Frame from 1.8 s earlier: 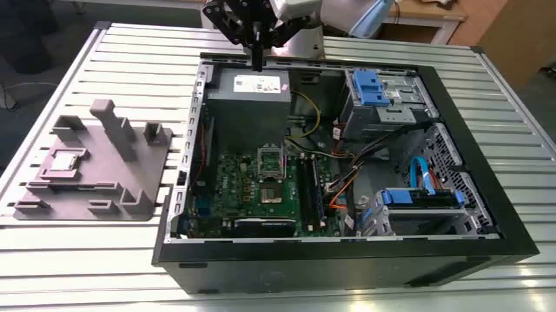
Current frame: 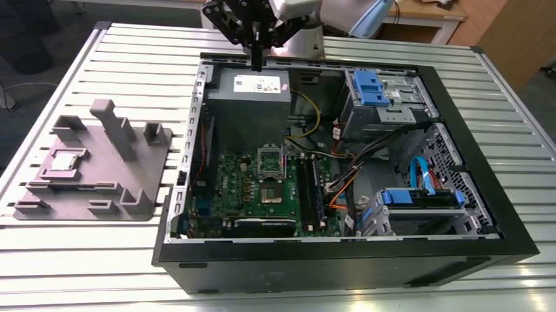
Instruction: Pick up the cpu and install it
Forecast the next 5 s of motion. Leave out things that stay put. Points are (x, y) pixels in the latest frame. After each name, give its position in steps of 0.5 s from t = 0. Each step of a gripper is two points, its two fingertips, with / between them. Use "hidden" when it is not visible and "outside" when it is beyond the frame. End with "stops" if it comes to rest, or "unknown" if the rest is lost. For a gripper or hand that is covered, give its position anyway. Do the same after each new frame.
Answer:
gripper: (258, 74)/(258, 74) (255, 74)/(255, 74) (251, 74)/(251, 74) (245, 74)/(245, 74) (239, 74)/(239, 74) (233, 74)/(232, 74) (227, 74)/(226, 74) (223, 74)/(222, 74) stops

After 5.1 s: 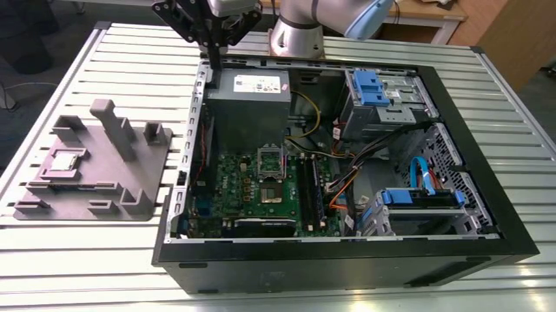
gripper: (218, 74)/(218, 74) (215, 74)/(214, 74) (211, 74)/(211, 74) (209, 74)/(208, 74) (207, 74)/(207, 74) (206, 74)/(205, 74) (204, 74)/(204, 74) (198, 74)/(198, 74) (195, 74)/(194, 74) (191, 74)/(191, 74) (190, 74)/(189, 74)

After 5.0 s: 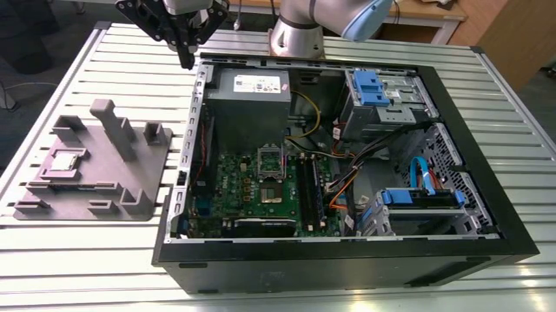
gripper: (190, 74)/(189, 74) (189, 74)/(189, 74) (188, 74)/(187, 74) (186, 74)/(186, 74) (183, 74)/(182, 74) (178, 74)/(178, 74) (174, 74)/(174, 74) (171, 74)/(170, 74) (166, 74)/(166, 74) (162, 74)/(162, 74) (157, 74)/(156, 74)

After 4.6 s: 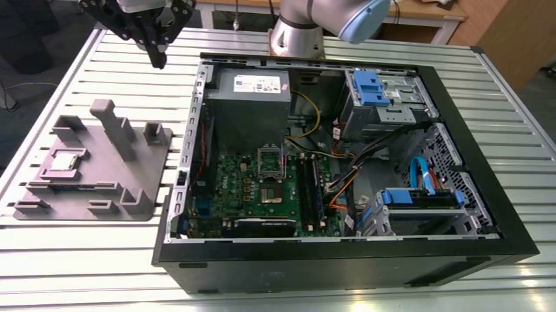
gripper: (161, 74)/(161, 74) (156, 74)/(155, 74) (150, 74)/(150, 74) (147, 74)/(147, 74) (142, 74)/(142, 74) (136, 75)/(136, 75) (130, 75)/(129, 75) (120, 76)/(120, 76) (112, 77)/(111, 77) (104, 77)/(103, 77) (96, 78)/(96, 78)

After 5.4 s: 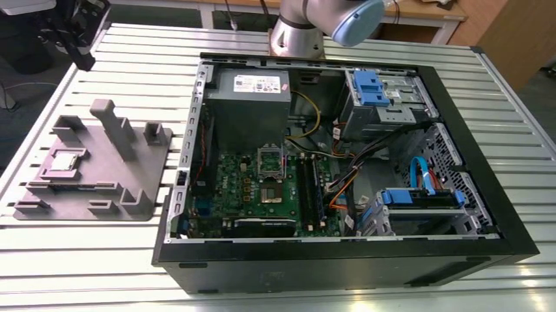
gripper: (90, 78)/(90, 78) (84, 79)/(84, 79) (84, 79)/(83, 79) (84, 79)/(83, 79) (82, 80)/(82, 80) (79, 81)/(79, 81) (76, 84)/(75, 84) (72, 86)/(71, 86) (66, 89)/(66, 89) (63, 94)/(62, 94) (60, 98)/(60, 98)

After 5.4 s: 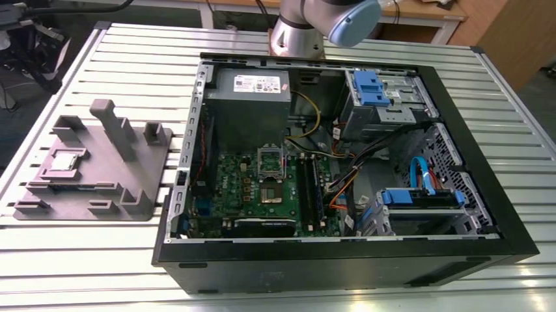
gripper: (58, 102)/(57, 102) (56, 105)/(55, 105) (55, 108)/(55, 108) (55, 108)/(55, 108) (53, 108)/(53, 108) (48, 109)/(48, 109) (48, 109)/(48, 109) (48, 111)/(47, 111) (46, 115)/(45, 115) (45, 120)/(45, 119) (45, 124)/(44, 124)

